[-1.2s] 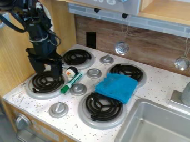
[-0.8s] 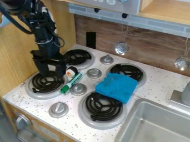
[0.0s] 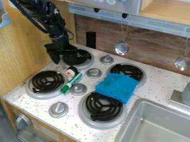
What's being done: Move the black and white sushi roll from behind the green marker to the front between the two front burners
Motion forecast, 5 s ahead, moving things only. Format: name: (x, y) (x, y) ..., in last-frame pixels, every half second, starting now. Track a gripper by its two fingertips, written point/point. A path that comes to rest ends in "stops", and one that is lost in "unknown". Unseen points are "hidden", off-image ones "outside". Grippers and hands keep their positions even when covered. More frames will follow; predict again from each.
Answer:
black and white sushi roll: (72, 72) (72, 72) (72, 72) (72, 72) (72, 72) (71, 72) (70, 71) (69, 69) (70, 60) (66, 66) (61, 75)
black robot gripper: (57, 64)/(72, 66) (60, 64)/(75, 66) (62, 64)/(77, 66) (65, 64)/(79, 67) (64, 66)/(78, 68) (62, 70)/(76, 73) (61, 72)/(74, 76) (63, 71)/(72, 74) (64, 62)/(74, 64) (60, 70)/(70, 72) (55, 78)/(64, 82)

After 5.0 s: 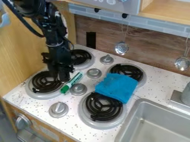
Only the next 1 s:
black and white sushi roll: (61, 75) (63, 91) (67, 95)
black robot gripper: (55, 78)/(64, 82) (57, 94)/(66, 98) (59, 96)/(70, 102)

